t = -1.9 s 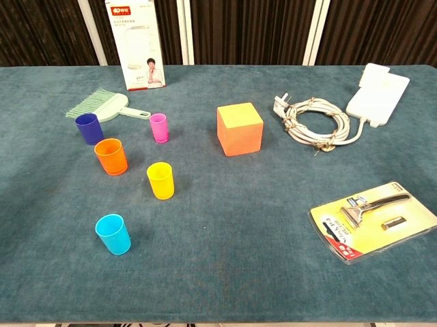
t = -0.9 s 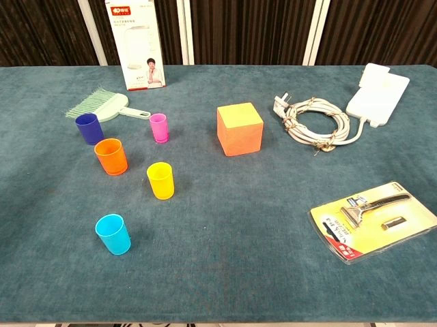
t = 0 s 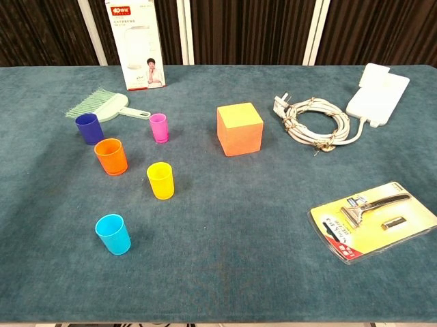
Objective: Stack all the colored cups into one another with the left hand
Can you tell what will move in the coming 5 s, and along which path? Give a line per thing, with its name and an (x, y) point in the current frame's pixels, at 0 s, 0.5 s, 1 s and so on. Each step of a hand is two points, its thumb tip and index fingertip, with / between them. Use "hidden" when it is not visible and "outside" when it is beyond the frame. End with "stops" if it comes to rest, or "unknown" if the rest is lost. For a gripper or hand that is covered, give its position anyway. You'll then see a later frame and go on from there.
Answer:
dark blue cup: (89, 129) (89, 129) (89, 129) (89, 129) (92, 128) (93, 129) (101, 116) (88, 96) (94, 108) (102, 124) (109, 141)
left robot hand: outside (18, 114)/(44, 67) (48, 122)/(70, 84) (64, 128)/(83, 97) (82, 128)/(95, 106) (87, 129)/(97, 113) (93, 116)/(103, 101) (77, 95)/(93, 79) (83, 108)/(100, 92) (92, 124)/(110, 109) (96, 134)/(116, 119)

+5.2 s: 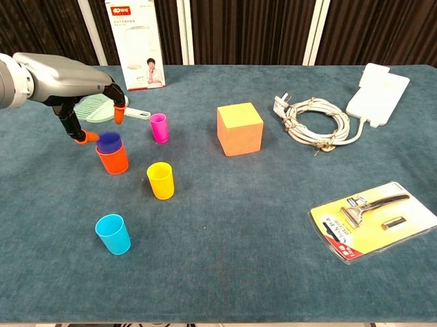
yellow cup: (161, 181) (161, 181) (161, 181) (161, 181) (161, 179) (154, 155) (118, 120) (100, 121) (100, 134) (104, 142) (113, 153)
left robot hand: (98, 137)/(118, 123) (112, 145)/(150, 106) (143, 165)/(181, 128) (148, 180)/(176, 155) (148, 180)/(167, 162) (143, 154)/(160, 138) (105, 118)/(121, 102) (87, 119)/(103, 105) (88, 133)/(104, 119) (94, 140)/(116, 123) (109, 150)/(147, 118)

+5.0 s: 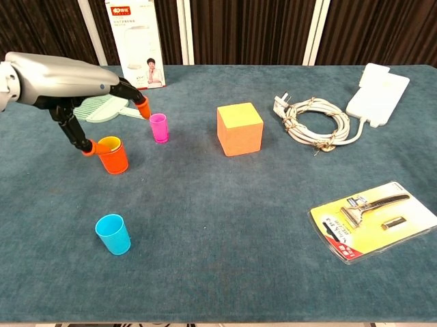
light blue cup: (113, 234) (113, 234) (113, 234) (113, 234) (113, 234) (112, 227) (112, 165) (108, 117) (107, 119) (103, 137) (112, 153)
left robot hand: (109, 150)/(147, 118) (99, 197)/(149, 164) (83, 227)/(139, 195) (78, 236)/(127, 211) (94, 238)/(129, 223) (97, 229)/(125, 219) (98, 166)/(123, 154) (96, 116)/(117, 104) (97, 118)/(115, 108) (95, 136)/(112, 127) (87, 150)/(130, 112)

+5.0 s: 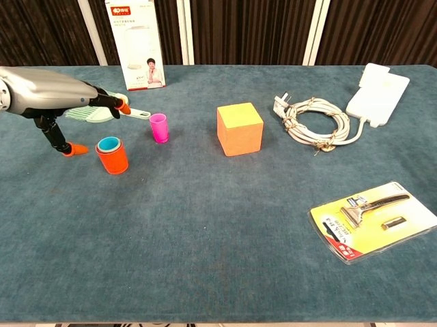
pink cup: (159, 128) (159, 128) (159, 128) (159, 128) (159, 128) (159, 128) (159, 128) (157, 121) (137, 98) (89, 114) (96, 131)
left robot hand: (87, 150)/(130, 112) (113, 116)/(142, 80) (140, 123)/(163, 94) (152, 129)/(168, 109) (152, 128)/(163, 113) (152, 128)/(162, 115) (153, 130)/(163, 117) (151, 121)/(161, 110) (129, 97)/(141, 85) (79, 112)/(95, 102) (87, 130)/(102, 119)

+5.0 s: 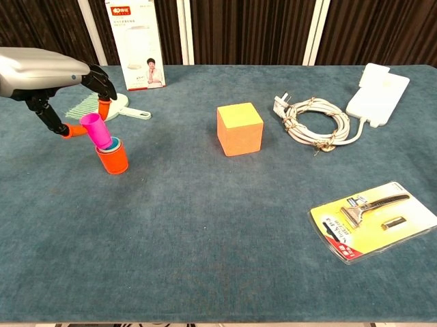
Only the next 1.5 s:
pink cup: (96, 131) (106, 142) (112, 152) (112, 152)
left robot hand: (87, 130)/(102, 119) (91, 137)/(115, 117) (54, 118)/(94, 74) (8, 84)/(48, 25)

